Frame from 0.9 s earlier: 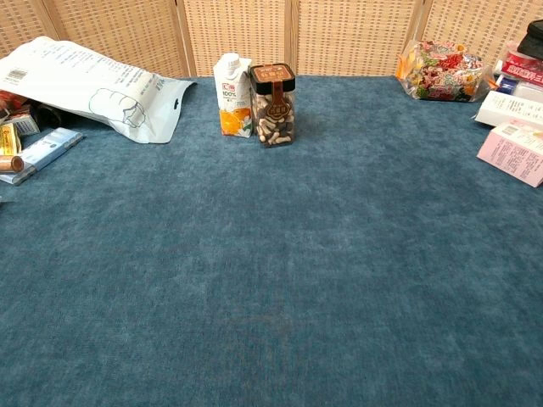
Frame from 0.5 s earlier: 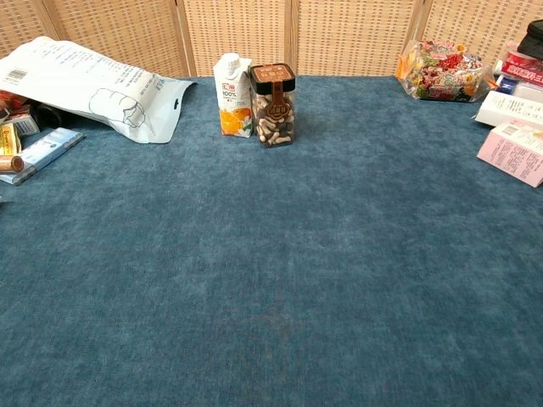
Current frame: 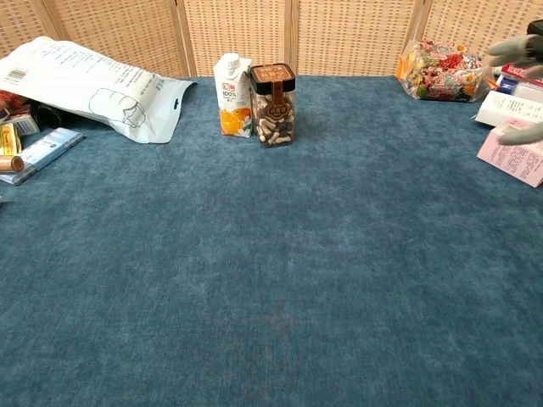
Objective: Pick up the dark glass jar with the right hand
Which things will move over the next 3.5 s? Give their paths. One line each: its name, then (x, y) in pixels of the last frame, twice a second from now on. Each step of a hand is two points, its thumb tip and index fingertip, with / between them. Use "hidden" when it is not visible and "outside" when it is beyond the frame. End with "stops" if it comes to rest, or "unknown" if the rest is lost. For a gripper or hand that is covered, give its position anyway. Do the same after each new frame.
dark glass jar: (273, 105) (273, 105) (273, 105) (273, 105) (273, 105) (277, 101) (295, 81) (306, 70)
five-fingered robot hand: (500, 140)/(490, 52) (394, 120)/(390, 52) (325, 109)/(325, 53) (287, 107)/(293, 56) (270, 105)/(282, 61) (260, 103)/(275, 63) (281, 78)/(296, 43) (293, 63)/(309, 31)

